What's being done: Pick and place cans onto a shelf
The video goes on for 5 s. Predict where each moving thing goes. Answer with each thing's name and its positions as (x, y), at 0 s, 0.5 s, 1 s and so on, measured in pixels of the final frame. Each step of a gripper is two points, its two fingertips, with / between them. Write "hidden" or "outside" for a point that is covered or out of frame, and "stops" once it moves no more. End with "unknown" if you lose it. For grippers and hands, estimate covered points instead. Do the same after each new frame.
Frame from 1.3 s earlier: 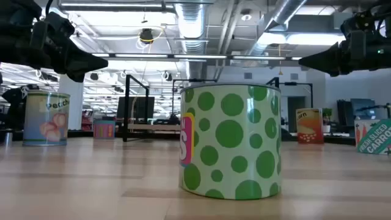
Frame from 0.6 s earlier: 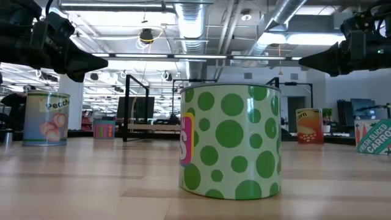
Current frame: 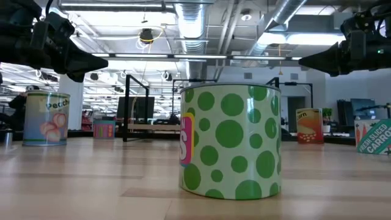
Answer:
robot's left gripper: (107, 65)/(107, 65) (107, 65)/(107, 65) (108, 56)/(108, 56) (112, 24)/(112, 24) (149, 34)/(149, 34) (171, 39)/(171, 39) (193, 53)/(193, 53) (195, 55)/(194, 53) (201, 89)/(199, 89) (199, 99)/(199, 99) (214, 59)/(214, 59)

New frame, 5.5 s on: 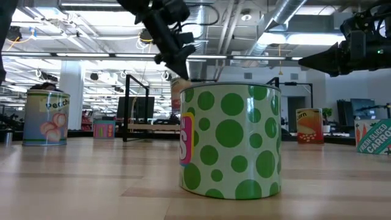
orange corn can: (182, 95) (172, 108) stops
robot's left gripper: (185, 80)/(185, 80) (178, 95)/(178, 95) (175, 97)/(175, 97) (174, 98)/(175, 98) (177, 92)/(179, 92) (181, 68)/(181, 68) (179, 45)/(179, 45) (154, 30)/(154, 30) (141, 29)/(141, 29) (138, 27)/(138, 27) (138, 31)/(138, 30)
robot's right gripper: (300, 64)/(300, 64) (300, 64)/(300, 64) (300, 64)/(300, 64) (300, 64)/(300, 64) (300, 64)/(300, 64) (300, 64)/(300, 64) (300, 64)/(300, 64) (300, 63)/(300, 64) (300, 63)/(300, 64) (300, 57)/(300, 57) (306, 55)/(306, 55)

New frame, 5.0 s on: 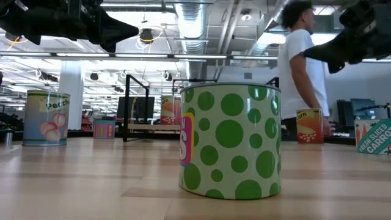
sliced carrots can: (374, 136) (374, 136) (374, 136) (356, 129) (278, 102) hidden hidden hidden hidden hidden hidden
robot's left gripper: (138, 31)/(138, 30) (138, 30)/(138, 30) (137, 38)/(137, 37) (137, 37)/(137, 37) (137, 38)/(137, 38) (138, 40)/(138, 40) (136, 48)/(136, 47) (136, 49)/(136, 49) (135, 51)/(135, 51) (135, 51)/(135, 51) (132, 54)/(132, 54)
robot's right gripper: (306, 55)/(306, 55) (334, 78)/(334, 78) (375, 112)/(376, 112) (368, 132)/(368, 129) (254, 65)/(254, 65) (194, 86)/(194, 86) (195, 110)/(195, 110) (194, 111)/(194, 110) (194, 105)/(195, 102) (171, 80)/(171, 80) (147, 75)/(147, 75)

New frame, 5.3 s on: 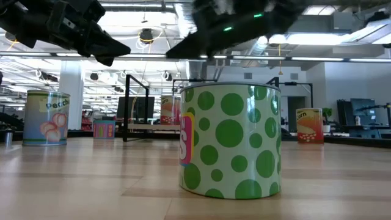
small pink and teal can: (104, 130) (104, 130) (104, 130) (104, 130) (100, 121) (95, 113) (87, 81) (114, 34) (162, 39) (181, 89) hidden
robot's left gripper: (129, 50)/(129, 50) (121, 57)/(121, 57) (104, 90)/(104, 90) (105, 111)/(106, 113) (103, 125)/(104, 127) (100, 123)/(100, 124) (91, 76)/(91, 76) (114, 25)/(114, 25) (161, 28)/(161, 28) (189, 85)/(189, 85) (200, 101)/(200, 101)
robot's right gripper: (171, 52)/(171, 52) (237, 23)/(237, 23) (259, 13)/(259, 13) (259, 13)/(259, 13) (259, 13)/(259, 13) (259, 13)/(259, 13) (259, 22)/(259, 23) (259, 30)/(259, 30) stops

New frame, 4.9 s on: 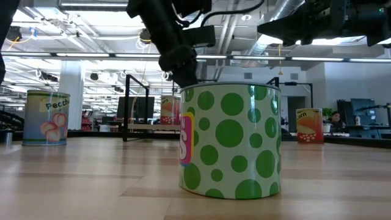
robot's left gripper: (201, 100)/(201, 101) (203, 100)/(203, 101) (202, 57)/(202, 56) (163, 28)/(163, 28) (134, 33)/(134, 33) (127, 50)/(127, 50) (127, 53)/(127, 53) stops
robot's right gripper: (260, 28)/(260, 28) (260, 28)/(260, 28) (260, 28)/(260, 28) (257, 22)/(257, 22) (224, 15)/(223, 16) (206, 60)/(205, 65) (208, 123)/(206, 119) (203, 104)/(202, 104) (210, 81)/(210, 81) (214, 106)/(214, 106) (213, 105)/(213, 105)

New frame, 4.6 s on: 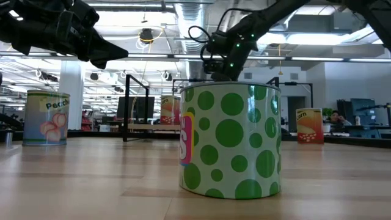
robot's left gripper: (127, 54)/(127, 54) (127, 54)/(127, 54) (127, 53)/(127, 53) (127, 53)/(127, 53) (127, 53)/(127, 53) (127, 53)/(127, 53) (127, 53)/(127, 53) (127, 54)/(127, 54) (126, 42)/(126, 42) (112, 48)/(112, 48) (64, 69)/(63, 67)
robot's right gripper: (214, 106)/(215, 106) (212, 105)/(212, 105) (212, 104)/(212, 104) (214, 105)/(214, 105) (215, 105)/(215, 105) (212, 110)/(213, 109) (212, 111)/(214, 110) (215, 71)/(215, 71) (228, 35)/(228, 35) (250, 22)/(250, 22) (251, 27)/(250, 27)

